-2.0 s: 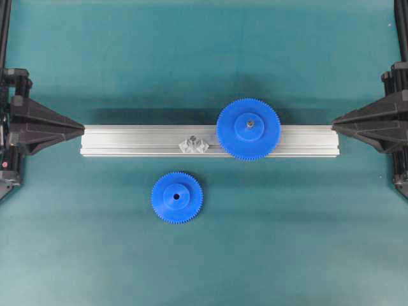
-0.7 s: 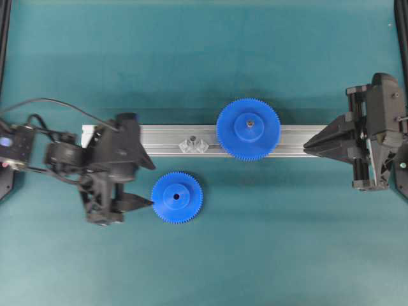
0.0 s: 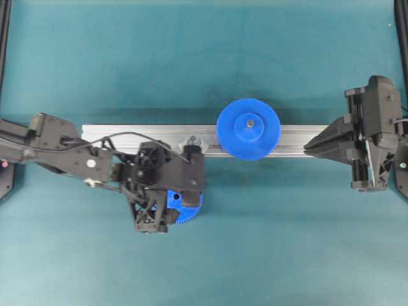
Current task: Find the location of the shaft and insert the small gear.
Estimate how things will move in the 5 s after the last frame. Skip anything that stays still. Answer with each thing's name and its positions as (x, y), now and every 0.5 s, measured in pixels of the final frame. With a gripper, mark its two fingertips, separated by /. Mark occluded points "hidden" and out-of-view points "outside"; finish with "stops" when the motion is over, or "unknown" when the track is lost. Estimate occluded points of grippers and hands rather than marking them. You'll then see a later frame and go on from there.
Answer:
small blue gear: (177, 198) (177, 198) (177, 198) (177, 198) (177, 198) (177, 198) (179, 187) (184, 161) (190, 145) (193, 140) (194, 139)
robot's left gripper: (193, 179)/(190, 219) (194, 178)/(191, 218) (191, 178)/(188, 218) (191, 178)/(189, 217) (192, 178)/(190, 218) (192, 180)/(191, 217) (192, 185)/(190, 214) (196, 142)/(196, 174) (205, 126)/(205, 158) (209, 118)/(209, 149) (209, 116)/(210, 147)
robot's right gripper: (309, 148)/(309, 139) (311, 149)/(311, 140) (311, 149)/(310, 140) (311, 149)/(311, 141) (311, 149)/(311, 141) (311, 149)/(311, 141) (314, 149)/(314, 140) (319, 147)/(319, 139) (323, 146)/(323, 138) (329, 143)/(329, 135) (333, 141)/(333, 133)

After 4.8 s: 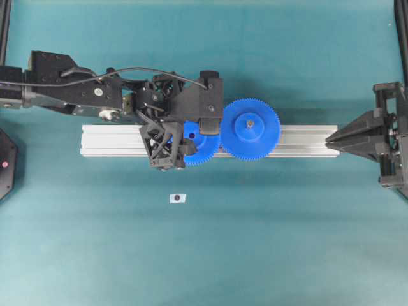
robot's left gripper: (208, 116)/(209, 147) (209, 116)/(210, 147) (214, 109)/(215, 151) (217, 97)/(218, 140) (205, 120)/(205, 124) (202, 131)/(202, 134) (201, 121)/(201, 124) (175, 138)/(175, 142) (147, 135)/(147, 139) (139, 136)/(139, 140) (139, 136)/(139, 140)

